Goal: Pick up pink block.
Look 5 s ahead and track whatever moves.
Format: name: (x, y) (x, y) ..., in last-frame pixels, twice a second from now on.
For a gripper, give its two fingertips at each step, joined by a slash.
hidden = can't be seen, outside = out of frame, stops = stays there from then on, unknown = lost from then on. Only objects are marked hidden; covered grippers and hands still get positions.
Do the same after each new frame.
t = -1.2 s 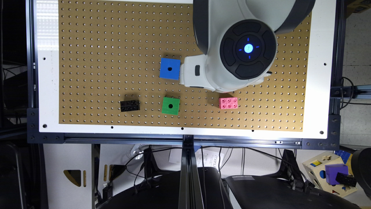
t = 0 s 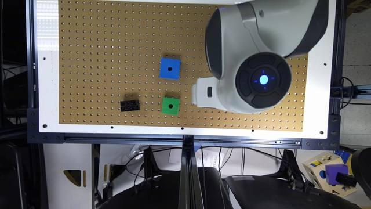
robot gripper: (210, 93)/(249, 94) (211, 94)/(248, 95) (213, 96)/(248, 97) (213, 98)/(248, 99) (214, 101)/(248, 101) (216, 104)/(249, 104) (216, 104)/(247, 104) (215, 105)/(246, 105) (215, 105)/(246, 105) (216, 105)/(245, 105) (221, 105)/(239, 105)

